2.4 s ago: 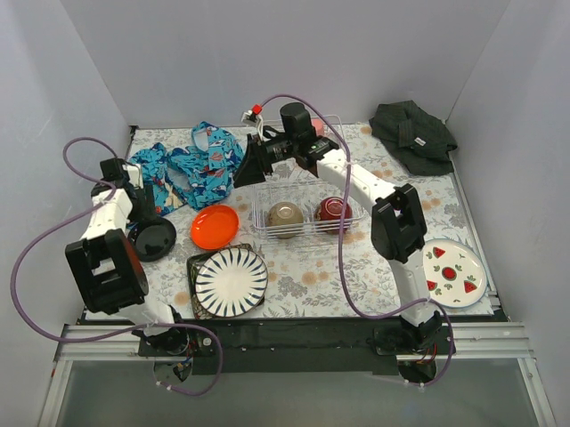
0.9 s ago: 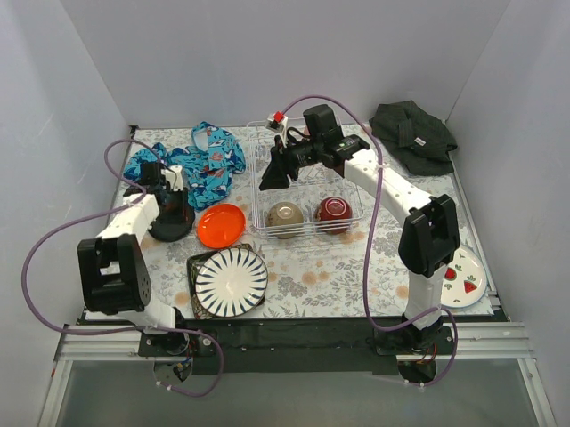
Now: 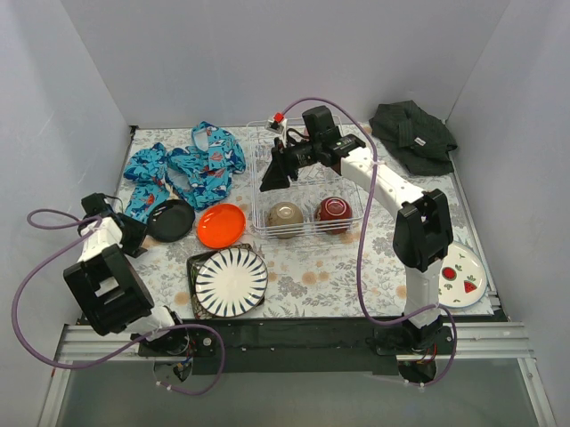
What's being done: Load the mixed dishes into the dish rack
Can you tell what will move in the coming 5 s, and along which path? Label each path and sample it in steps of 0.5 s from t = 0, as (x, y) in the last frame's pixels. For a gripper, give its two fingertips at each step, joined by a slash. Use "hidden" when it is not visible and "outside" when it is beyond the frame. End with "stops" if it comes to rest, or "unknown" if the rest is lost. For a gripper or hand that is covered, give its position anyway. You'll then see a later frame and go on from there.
small black round plate: (171, 221) (171, 221) (171, 218) (177, 207) (206, 192) (229, 188) (242, 173) (284, 138) (324, 136) (326, 143) (330, 153)
robot's left gripper: (146, 248)/(152, 236) (152, 245)/(156, 235) (158, 237)/(158, 235) (153, 220)/(154, 219) (188, 203)/(189, 201) (205, 195)/(205, 194) (203, 191)/(209, 186) (189, 166)/(199, 160) (191, 174)/(201, 166) (192, 180)/(202, 172) (191, 192)/(202, 183)
robot's right gripper: (260, 188)/(262, 181) (261, 189)/(263, 183) (261, 188)/(264, 182) (259, 182)/(262, 175) (250, 169)/(255, 164) (244, 172)/(250, 170) (248, 176)/(248, 176) (306, 128)/(306, 128) (339, 132)/(339, 132) (339, 137)/(339, 137) (327, 147)/(335, 146)

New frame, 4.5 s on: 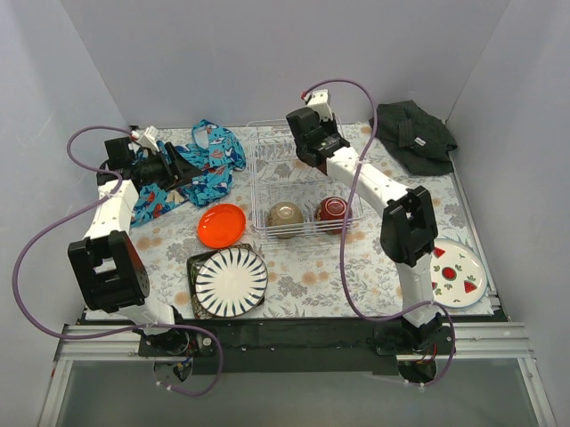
small black round plate: (326, 142) (330, 152) stops
robot's left gripper: (192, 179)/(202, 172) (191, 190)/(203, 182) (189, 212)/(200, 205) (196, 223)/(207, 217) (201, 226)/(211, 222) (194, 216)/(205, 212) (192, 225)/(204, 221) (202, 224)/(204, 224) (200, 210)/(202, 210) (195, 210)/(196, 210) (194, 212)/(198, 213)
robot's right gripper: (339, 137)/(339, 137) (328, 147)/(336, 145) (303, 157)/(321, 151) (301, 172)/(319, 165) (305, 170)/(323, 163) (303, 172)/(321, 166) (303, 173)/(321, 166) (297, 174)/(312, 167) (269, 171)/(281, 161) (244, 184)/(246, 170) (224, 201)/(222, 185)

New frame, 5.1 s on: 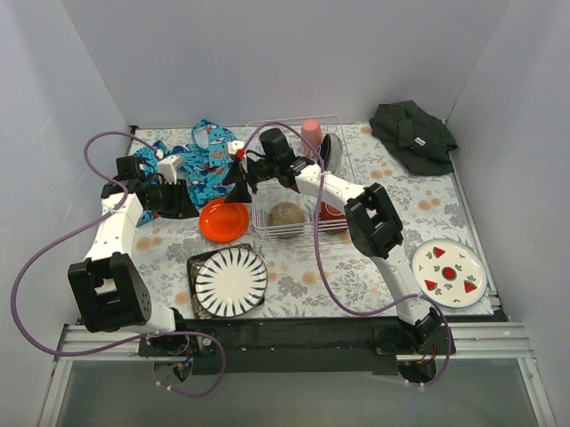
orange plate: (224, 220) (224, 220) (226, 218) (225, 217) (223, 215) (223, 213) (226, 207) (247, 169) (276, 118) (314, 128) (322, 135)
clear glass plate: hidden hidden hidden hidden (221, 223) (223, 221) (228, 216) stops
robot's left gripper: (193, 213)/(199, 214) (194, 224)/(202, 222) (202, 221)/(205, 220) (204, 221)/(205, 221) (198, 211)/(200, 211) (197, 213)/(201, 213) (188, 209)/(201, 207) (182, 202)/(195, 196) (182, 197)/(193, 191) (183, 204)/(195, 198) (184, 210)/(196, 202)
robot's right gripper: (224, 201)/(222, 185) (231, 202)/(231, 186) (233, 201)/(234, 185) (230, 193)/(233, 177) (227, 205)/(229, 194) (227, 193)/(227, 193) (231, 183)/(231, 183) (240, 151)/(240, 151) (300, 103)/(300, 103) (322, 121)/(322, 121) (329, 122)/(329, 122)

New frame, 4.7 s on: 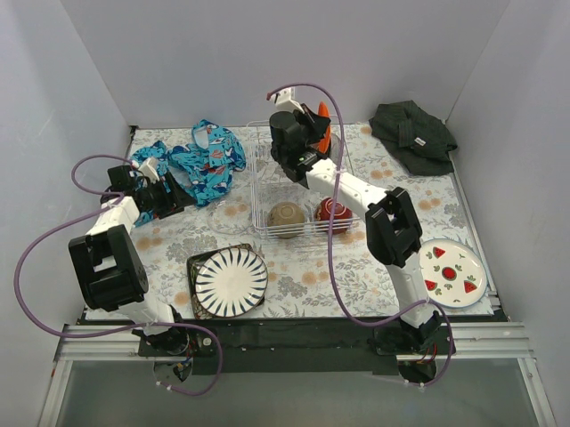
orange plate: (322, 128) (321, 140) (321, 150) (321, 158) stops
clear glass plate: (229, 214) (229, 214) (229, 214) (229, 214) (229, 214) (228, 212) (227, 211) (229, 211) (231, 203) hidden hidden
robot's left gripper: (184, 208)/(196, 201) (185, 211)/(197, 204) (185, 212)/(197, 204) (193, 216)/(205, 208) (206, 220)/(212, 216) (208, 220)/(209, 219) (201, 208)/(202, 208) (206, 207)/(207, 207) (192, 199)/(204, 196) (183, 197)/(197, 190) (184, 198)/(197, 191)
robot's right gripper: (328, 119)/(328, 119) (326, 126)/(326, 126) (325, 135)/(325, 135) (294, 149)/(309, 141) (253, 175)/(279, 158) (250, 181)/(272, 160) (232, 189)/(248, 169) (236, 195)/(251, 180) (245, 186)/(245, 186) (297, 134)/(297, 134) (323, 130)/(323, 130)

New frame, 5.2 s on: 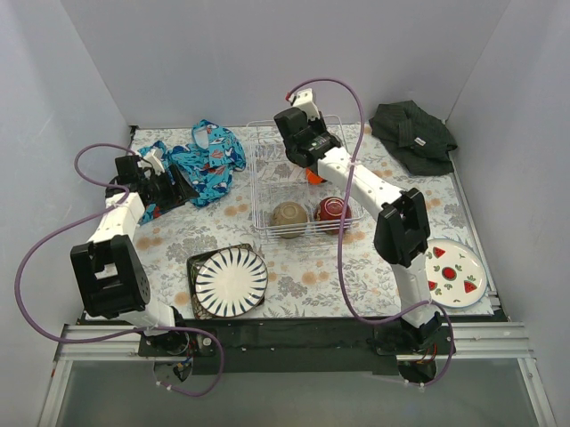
white plate with blue stripes: (231, 282) (231, 282) (231, 282) (231, 282) (231, 282) (231, 282) (233, 283) (239, 282) (237, 265) (233, 257) (229, 255)
robot's left gripper: (185, 202)/(198, 194) (185, 204)/(199, 196) (194, 214)/(207, 210) (207, 247)/(214, 247) (206, 266)/(213, 267) (203, 257)/(211, 259) (198, 263)/(207, 265) (216, 272)/(217, 273) (210, 236)/(211, 237) (207, 231)/(209, 232) (206, 226)/(207, 228)
robot's right gripper: (330, 135)/(330, 135) (327, 142)/(327, 142) (308, 160)/(323, 153) (293, 188)/(308, 179) (298, 207)/(311, 197) (307, 218)/(320, 207) (306, 222)/(323, 207) (309, 225)/(325, 210) (269, 223)/(275, 207) (237, 223)/(239, 208) (234, 240)/(235, 229)

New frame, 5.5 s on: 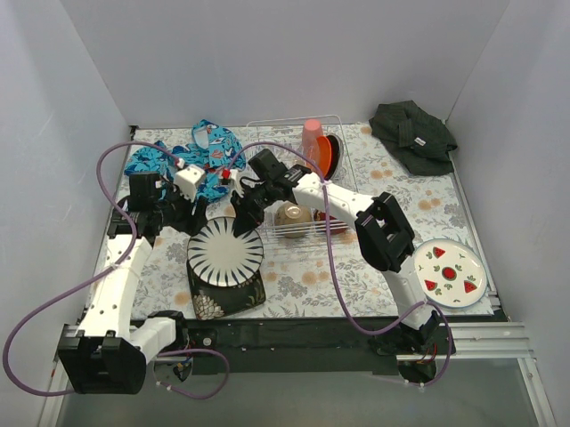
white plate with blue stripes: (225, 252) (232, 198) (291, 115) (303, 128) (301, 150) (302, 157) (300, 155) (300, 153) (302, 151) stops
black square floral plate: (226, 281) (226, 281) (226, 281) (226, 281) (226, 281) (226, 281) (226, 281) (227, 282) (228, 274) (224, 265) (218, 254)
robot's left gripper: (191, 211)/(206, 220) (127, 139)/(167, 132) (146, 156)/(181, 149) (154, 164)/(189, 158) (171, 184)/(203, 182) (193, 222)/(219, 228) (196, 235)/(219, 245) (201, 255)/(210, 262) (205, 252)/(206, 254) (198, 242)/(200, 244) (200, 227)/(201, 230)
robot's right gripper: (234, 233)/(234, 232) (233, 179)/(234, 178) (305, 116)/(307, 116) (312, 129)/(314, 129) (305, 147)/(307, 147) (308, 149)/(318, 148) (295, 156)/(312, 151) (296, 179)/(311, 171) (267, 202)/(278, 188) (241, 210)/(244, 197) (221, 232)/(220, 216)

